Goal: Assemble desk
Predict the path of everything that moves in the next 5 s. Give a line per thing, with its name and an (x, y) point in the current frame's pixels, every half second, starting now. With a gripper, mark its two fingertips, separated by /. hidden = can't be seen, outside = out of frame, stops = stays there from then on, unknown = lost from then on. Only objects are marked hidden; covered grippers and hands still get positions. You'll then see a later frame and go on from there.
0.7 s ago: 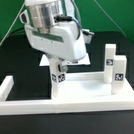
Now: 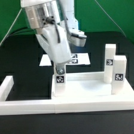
gripper: (55, 68)/(60, 73) (49, 68)/(67, 71) (47, 72)/(67, 70) (50, 71)/(59, 72) (54, 69)/(53, 73) (54, 68)/(55, 74) (51, 68)/(62, 74) (50, 72)/(66, 73) (52, 72)/(59, 74) (54, 70)/(53, 75) (56, 70)/(51, 75)

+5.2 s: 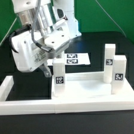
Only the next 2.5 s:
gripper: (56, 70)/(51, 75) (56, 63)/(58, 71) (51, 65)/(64, 71) (50, 68)/(73, 68) (50, 72)/(70, 70) (51, 71)/(62, 71)

